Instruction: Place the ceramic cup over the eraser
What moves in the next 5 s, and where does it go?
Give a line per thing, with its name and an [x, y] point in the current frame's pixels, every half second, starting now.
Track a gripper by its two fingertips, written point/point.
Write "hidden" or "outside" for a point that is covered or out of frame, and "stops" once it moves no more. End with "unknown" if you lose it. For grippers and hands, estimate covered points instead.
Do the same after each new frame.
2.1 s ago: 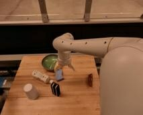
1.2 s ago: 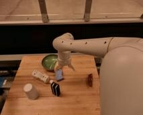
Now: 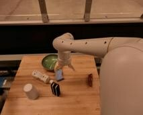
robot's right gripper: [57, 72]/[73, 71] [55, 72]/[71, 70] [38, 73]/[54, 67] [32, 75]/[48, 68] [30, 78]/[45, 70] [25, 84]/[41, 75] [23, 88]/[38, 78] [21, 92]/[38, 82] [21, 95]/[38, 85] [21, 97]/[38, 88] [21, 98]/[37, 89]

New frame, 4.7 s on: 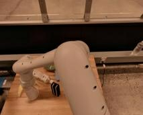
white ceramic cup: [31, 92] [31, 92] [31, 92] [31, 89] [36, 81] [44, 71] [54, 66] [58, 70] [58, 76] [56, 81] [55, 83]
robot's right gripper: [21, 98]/[37, 88] [23, 97]/[35, 90] [28, 94]/[30, 92] [29, 90]/[30, 89] [33, 81]/[34, 80] [43, 70]/[44, 70] [55, 64]/[56, 63] [60, 67]/[61, 66] [60, 75]/[61, 75] [58, 79]/[59, 79] [56, 81]/[57, 81]

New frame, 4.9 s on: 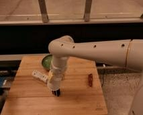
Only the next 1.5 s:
white ceramic cup: [55, 83] [55, 83] [55, 83] [57, 87]
robot's right gripper: [56, 81]/[58, 80] [55, 82]/[58, 81] [49, 84]/[63, 79] [48, 84]/[65, 78]

